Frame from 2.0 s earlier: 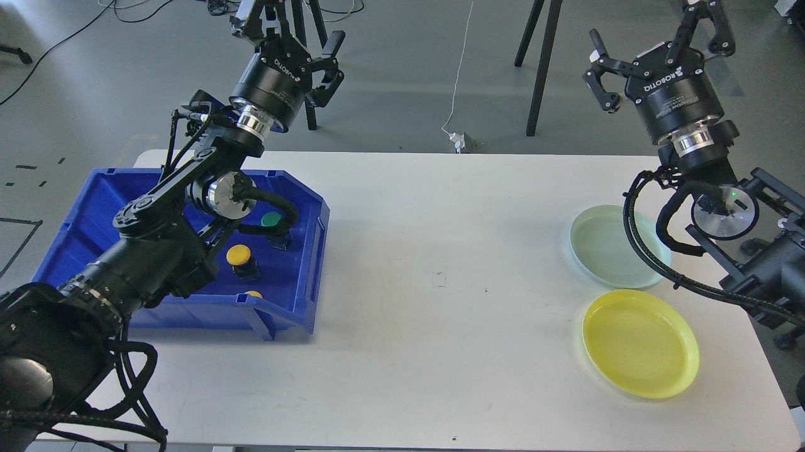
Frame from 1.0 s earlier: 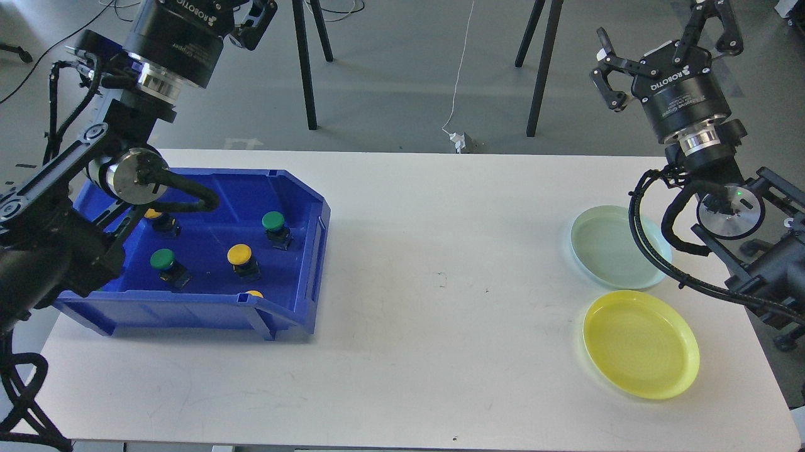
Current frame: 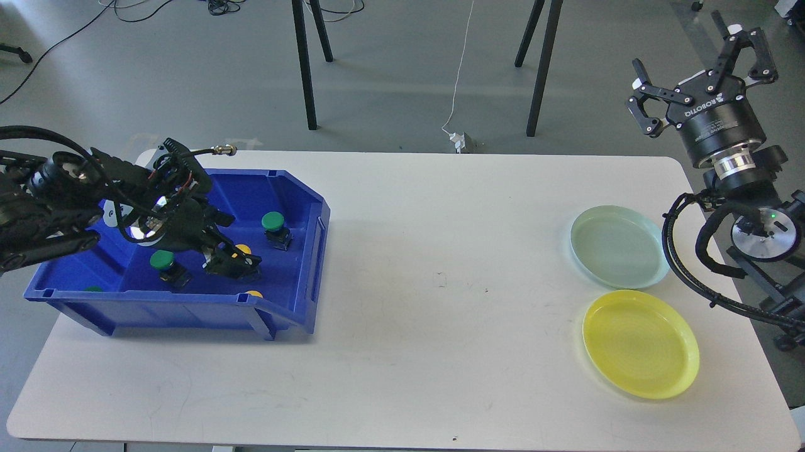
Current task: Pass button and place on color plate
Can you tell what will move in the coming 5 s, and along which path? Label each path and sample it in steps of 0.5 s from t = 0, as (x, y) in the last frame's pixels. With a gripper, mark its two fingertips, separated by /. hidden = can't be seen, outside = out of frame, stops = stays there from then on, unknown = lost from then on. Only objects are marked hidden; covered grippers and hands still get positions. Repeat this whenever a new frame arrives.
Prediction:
yellow push button: (245, 261) (245, 261) (245, 261) (245, 261) (238, 211) (370, 73) (429, 136) (441, 149) stops
robot's left gripper: (249, 259)/(222, 222) (248, 265)/(222, 229) (252, 265)/(230, 240) (242, 260)/(236, 252) (233, 204)/(229, 199) (347, 66)/(344, 69) (425, 149)/(422, 154) stops
robot's right gripper: (713, 15)/(640, 58) (712, 23)/(640, 65) (712, 26)/(640, 68) (711, 31)/(640, 73) (712, 34)/(641, 75) (624, 76)/(586, 130) (554, 104)/(517, 158) (501, 118)/(466, 174) (473, 114)/(442, 169) (448, 122)/(423, 174) (449, 124)/(429, 166)

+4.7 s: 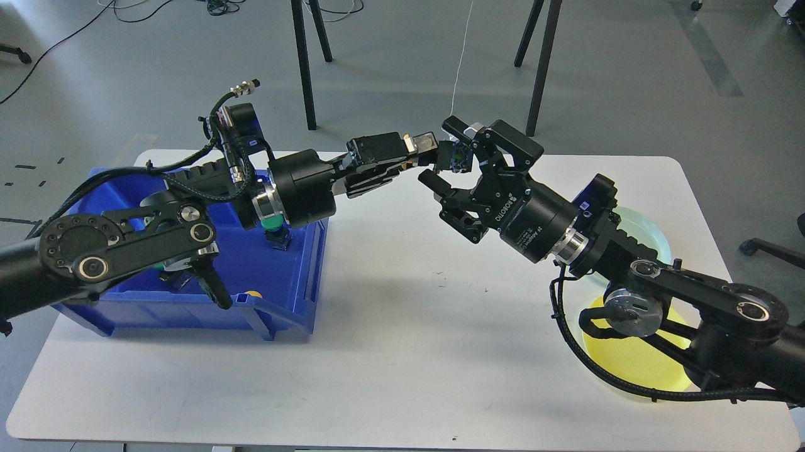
yellow push button: (441, 153) (441, 154) (440, 154) (446, 158) (549, 220) (673, 310) (669, 326) (642, 316) stops
robot's left gripper: (427, 153)/(423, 158) (425, 152)/(422, 157) (425, 153)/(422, 159) (425, 149)/(410, 171) (414, 143)/(399, 171) (410, 137)/(397, 167) (313, 121)/(296, 145) (206, 232)/(168, 213) (187, 263)/(146, 245) (188, 264)/(151, 250) (177, 266)/(156, 258)
robot's right gripper: (443, 125)/(422, 170) (444, 131)/(431, 161) (437, 138)/(432, 148) (438, 140)/(436, 144) (557, 163)/(555, 166) (688, 330)/(682, 347) (709, 306)/(682, 348) (709, 172)/(656, 215) (728, 122)/(660, 165) (723, 132)/(657, 174) (722, 140)/(657, 182)

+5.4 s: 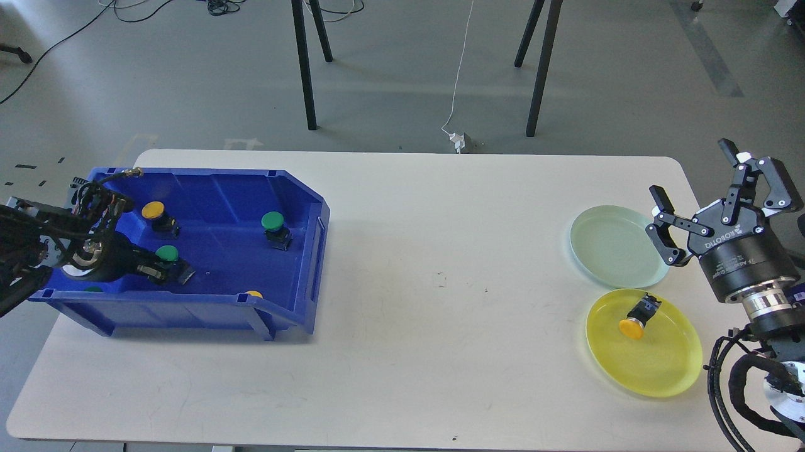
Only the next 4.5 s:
green push button: (175, 264) (255, 177) (365, 145) (402, 162) (402, 161) (402, 160) (405, 158) (461, 160) (628, 199) (639, 239)
robot's left gripper: (165, 267)/(161, 265) (211, 168)/(208, 168) (380, 158)/(379, 162) (390, 168)/(389, 172) (390, 168)/(389, 172) (389, 167)/(388, 172) (389, 161)/(385, 178) (371, 135)/(369, 176) (290, 81)/(296, 127) (296, 87)/(301, 134)
robot's right gripper: (722, 142)/(657, 184) (712, 140)/(651, 183) (559, 148)/(520, 197) (481, 140)/(445, 190) (442, 127)/(412, 175) (406, 143)/(392, 170) (403, 150)/(401, 155) (472, 138)/(471, 139) (641, 211)/(642, 212) (640, 222)/(651, 244)

